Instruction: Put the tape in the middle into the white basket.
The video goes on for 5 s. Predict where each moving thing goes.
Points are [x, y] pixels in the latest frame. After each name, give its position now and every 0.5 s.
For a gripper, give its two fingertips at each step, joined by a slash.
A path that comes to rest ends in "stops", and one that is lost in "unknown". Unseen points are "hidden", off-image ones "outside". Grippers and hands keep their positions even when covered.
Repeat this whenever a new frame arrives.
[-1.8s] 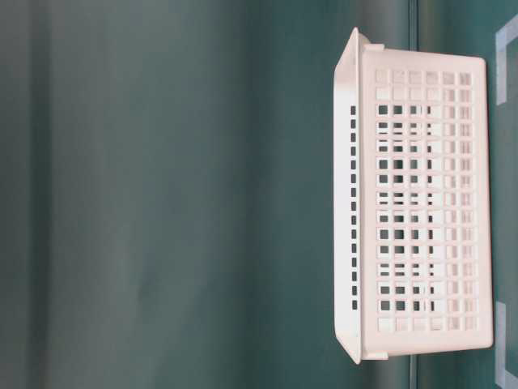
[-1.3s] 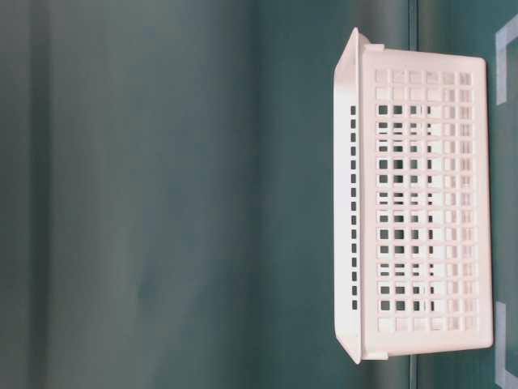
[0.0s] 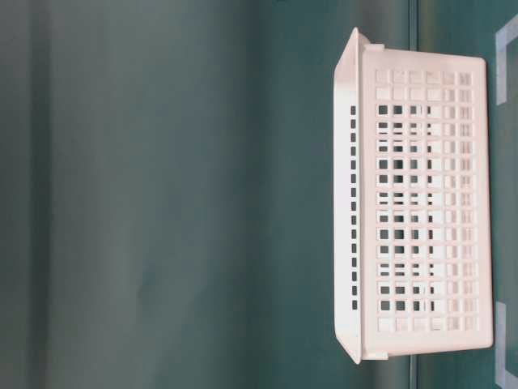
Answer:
black robot gripper: outside [347, 44]/[331, 56] [424, 81]/[389, 102] [482, 117]/[438, 131] [515, 134]/[476, 144] outside outside outside outside outside outside

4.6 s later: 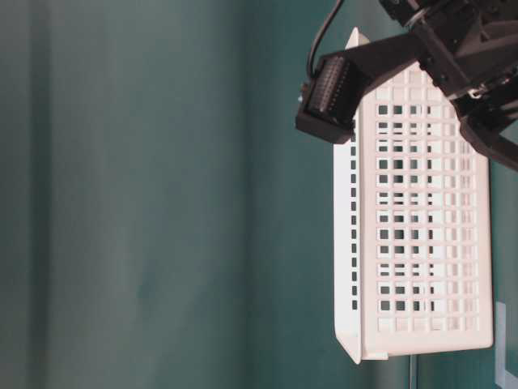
teal tape roll: hidden hidden hidden [490, 193] [413, 182] [341, 170] [309, 159] [298, 141] [305, 129] [309, 128] [465, 120]
black robot gripper: outside outside outside [509, 205]/[474, 207] [425, 195]/[401, 196] [346, 183]/[335, 182] [311, 174]/[307, 170] [300, 158]/[297, 154] [307, 148]/[304, 144] stops

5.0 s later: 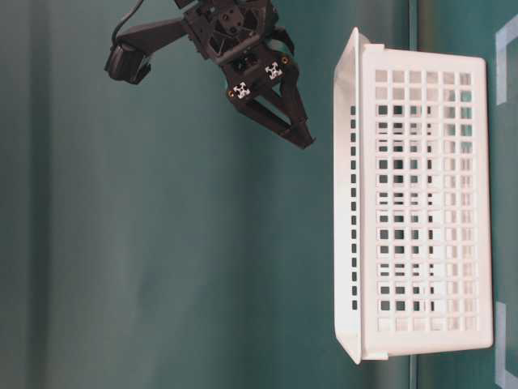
black robot gripper: [308, 146]/[305, 141] [307, 146]/[304, 141] [278, 152]/[280, 139] [264, 116]/[269, 95] [267, 58]/[274, 10] outside outside outside outside outside outside

